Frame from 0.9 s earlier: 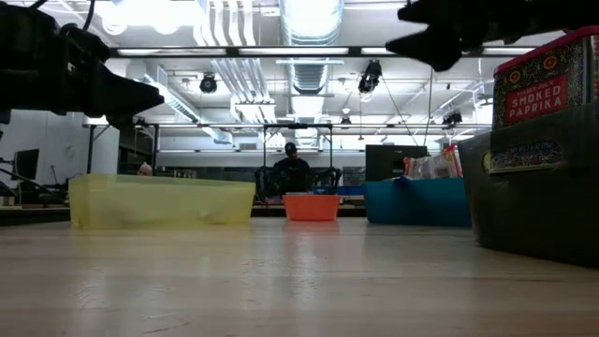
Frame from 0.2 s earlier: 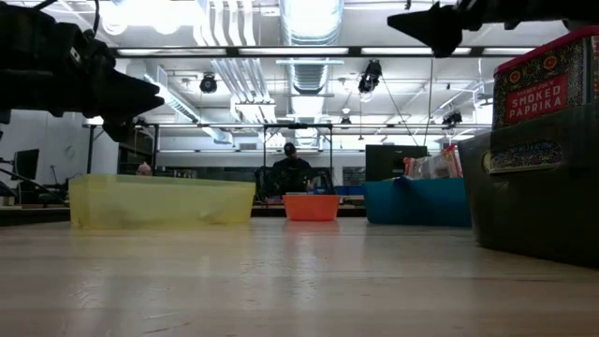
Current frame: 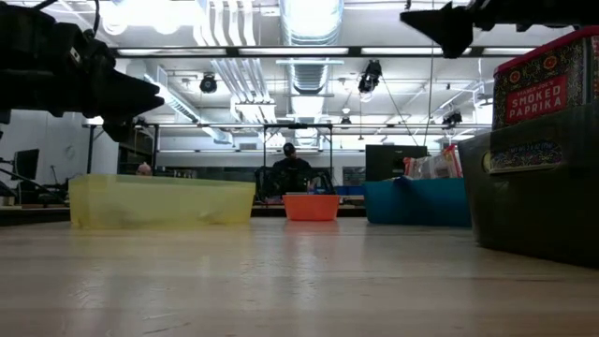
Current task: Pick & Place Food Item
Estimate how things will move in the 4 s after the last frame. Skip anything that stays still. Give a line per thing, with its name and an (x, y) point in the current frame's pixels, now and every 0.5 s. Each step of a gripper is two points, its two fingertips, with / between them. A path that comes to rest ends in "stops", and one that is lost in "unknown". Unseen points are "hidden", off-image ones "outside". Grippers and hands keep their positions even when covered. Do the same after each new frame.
robot's right gripper: outside/(394, 20) outside/(455, 25) (481, 41)/(458, 81) (477, 62)/(460, 95) stops

